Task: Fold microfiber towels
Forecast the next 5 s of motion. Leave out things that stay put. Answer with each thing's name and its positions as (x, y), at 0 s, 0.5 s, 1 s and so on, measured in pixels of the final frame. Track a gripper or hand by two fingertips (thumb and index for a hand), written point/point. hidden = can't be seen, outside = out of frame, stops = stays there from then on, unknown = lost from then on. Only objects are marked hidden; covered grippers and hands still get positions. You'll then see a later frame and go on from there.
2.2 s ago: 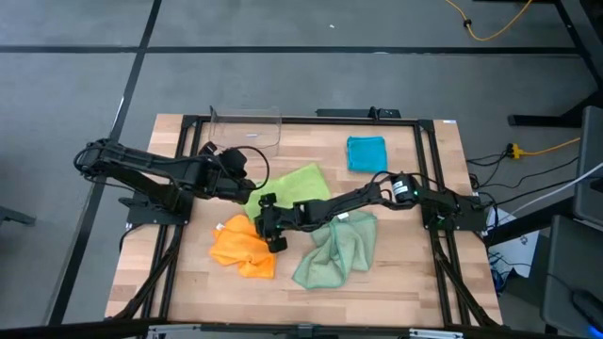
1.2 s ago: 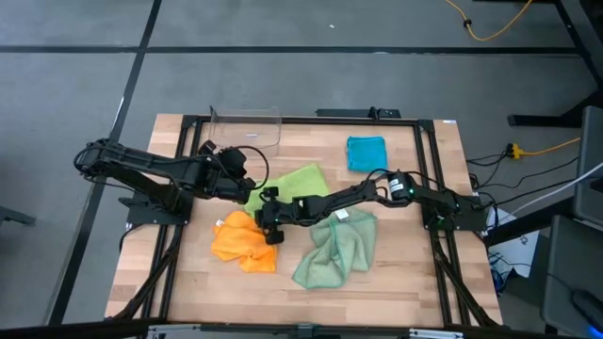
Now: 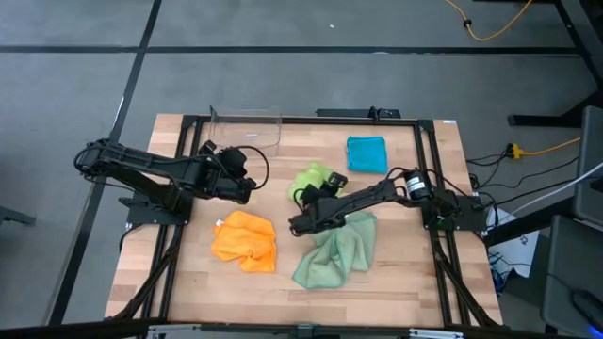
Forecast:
lime green towel: (316, 185) (329, 182) (334, 182) (335, 182) (335, 182) (335, 182) (335, 182) (335, 182) (333, 181) (325, 176) (310, 163)
sage green towel: (337, 249) (339, 249) (339, 248) (339, 248) (339, 248) (339, 248) (339, 248) (339, 247) (339, 245) (337, 241) (334, 235)
robot's right gripper: (325, 182)/(325, 182) (343, 179)/(343, 179) (349, 172)/(351, 169) (352, 173)/(356, 165) (356, 190)/(359, 179) (318, 213)/(319, 202) (326, 206)/(329, 191) (328, 205)/(331, 190) (326, 195)/(327, 190) (321, 188)/(321, 188) (310, 172)/(310, 172)

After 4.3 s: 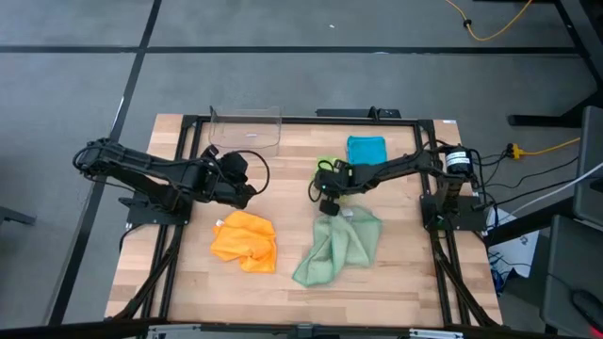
lime green towel: (331, 181) (315, 168) (300, 154) (277, 91) (270, 95) (253, 103) (247, 120) (253, 137) stops
sage green towel: (338, 243) (335, 237) (332, 231) (305, 198) stops
robot's left gripper: (240, 161)/(246, 167) (240, 162)/(246, 168) (240, 162)/(246, 169) (250, 159)/(256, 165) (256, 167)/(261, 173) (222, 160)/(229, 165) stops
robot's right gripper: (326, 189)/(326, 188) (314, 178)/(314, 178) (299, 150)/(299, 150) (289, 88)/(289, 88) (283, 80)/(284, 80) (256, 83)/(256, 82) (252, 117)/(253, 113) (249, 114)/(252, 98) (327, 101)/(333, 87) (368, 160)/(373, 148) (371, 177)/(374, 166)

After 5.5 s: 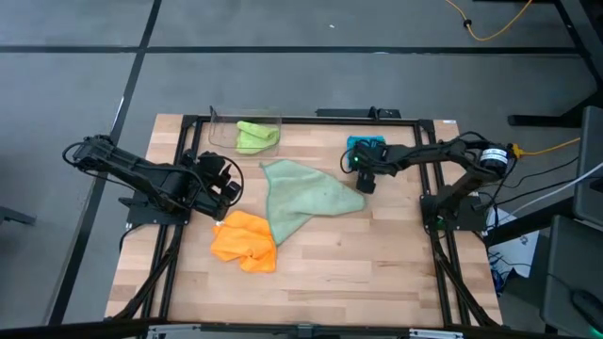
blue towel: (367, 154) (365, 154) (322, 137) (282, 97) (255, 100) (253, 114) (259, 127) (261, 127) stops
operator's hand: outside outside outside outside (285, 322)/(279, 309) (285, 317)/(280, 302) (285, 335)/(283, 323) (293, 337)/(294, 329) outside outside outside
robot's left gripper: (224, 159)/(230, 164) (224, 160)/(230, 165) (224, 160)/(230, 165) (224, 160)/(230, 165) (223, 159)/(230, 164) (223, 159)/(230, 165) (223, 160)/(230, 165) (223, 160)/(230, 165) (227, 160)/(234, 166) (223, 147)/(231, 150) (204, 117)/(212, 119)
robot's right gripper: (364, 174)/(367, 162) (360, 167)/(361, 165) (333, 148)/(333, 148) (294, 90)/(295, 90) (259, 95)/(259, 94) (257, 108)/(259, 103) (265, 150)/(264, 139) (273, 119)/(274, 106) (332, 138)/(337, 127) (362, 182)/(366, 172) (360, 190)/(363, 179)

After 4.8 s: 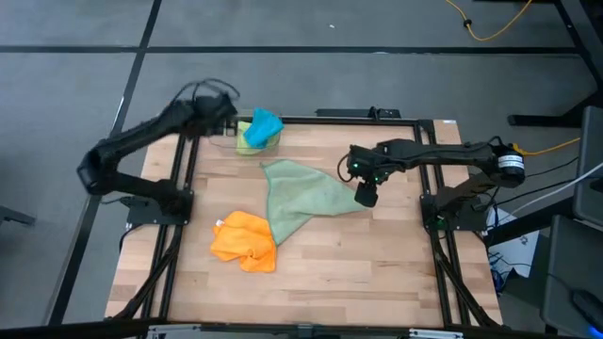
lime green towel: (255, 137) (259, 139) (270, 140) (292, 144) (297, 146) (296, 146) (295, 146) (295, 146) (295, 146) (296, 152) (297, 157)
blue towel: (263, 128) (267, 129) (278, 130) (301, 132) (306, 133) (305, 133) (304, 133) (304, 133) (304, 134) (305, 137) (305, 141)
clear plastic bin: (245, 133) (250, 134) (263, 136) (289, 139) (296, 139) (295, 139) (295, 139) (295, 139) (296, 139) (296, 144) (297, 149)
robot's left gripper: (207, 125)/(215, 126) (194, 116)/(201, 118) (217, 130)/(223, 132) (251, 150)/(256, 153) (267, 141)/(271, 145) (267, 140)/(269, 145) (252, 142)/(254, 147) (249, 135)/(251, 140) (252, 133)/(254, 138) stops
robot's right gripper: (361, 190)/(365, 179) (359, 190)/(362, 179) (359, 190)/(362, 179) (374, 186)/(377, 175) (364, 132)/(373, 125) (327, 143)/(328, 131) (316, 139)/(315, 127) (329, 116)/(337, 108) (324, 127)/(332, 121) (320, 135)/(327, 128) (321, 134)/(326, 130)

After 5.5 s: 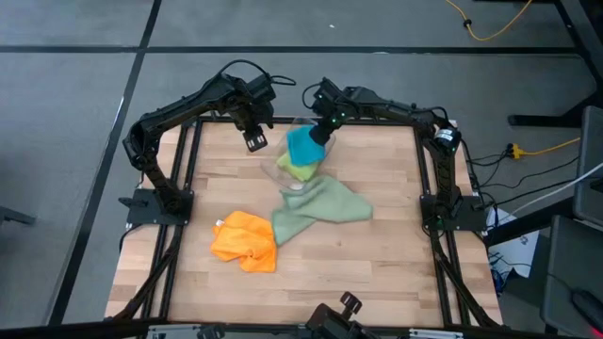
lime green towel: (299, 163) (298, 162) (298, 162) (298, 162) (298, 163) (298, 163) (298, 163) (298, 163) (289, 156) (283, 148) (285, 145)
clear plastic bin: (298, 154) (298, 153) (299, 153) (299, 153) (299, 153) (300, 153) (300, 153) (300, 153) (290, 148) (284, 142) (285, 139)
robot's left gripper: (254, 132)/(256, 137) (255, 132)/(257, 137) (255, 132)/(257, 137) (250, 133)/(252, 138) (251, 132)/(253, 137) (252, 132)/(254, 137) (246, 145)/(248, 149) (232, 189)/(234, 194) (230, 177)/(232, 182) (223, 166)/(226, 171) (227, 171)/(230, 176)
robot's right gripper: (322, 128)/(322, 128) (322, 133)/(327, 126) (309, 152)/(311, 143) (315, 148)/(319, 140) (311, 154)/(315, 147) (336, 158)/(340, 149) (370, 181)/(373, 172) (334, 189)/(338, 181) (297, 180)/(301, 172) (275, 163)/(280, 156) (276, 174)/(280, 166)

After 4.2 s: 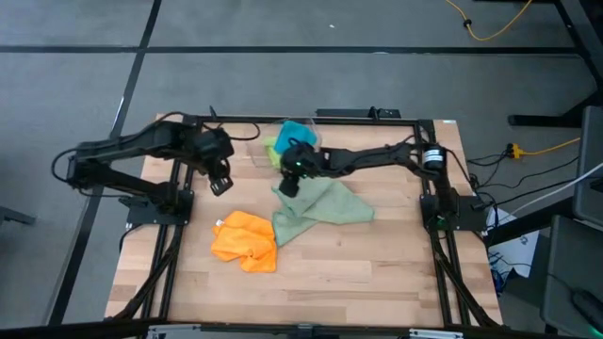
robot's left gripper: (225, 170)/(228, 175) (226, 166)/(229, 171) (228, 178)/(230, 184) (245, 195)/(248, 201) (257, 189)/(259, 194) stops
robot's right gripper: (280, 172)/(284, 164) (275, 160)/(279, 153) (281, 186)/(283, 177) (327, 205)/(328, 194) (317, 217)/(318, 207) (294, 240)/(293, 230) (286, 243)/(284, 233) (283, 246)/(281, 234) (284, 250)/(280, 234) (285, 248)/(282, 233) (276, 243)/(275, 228)

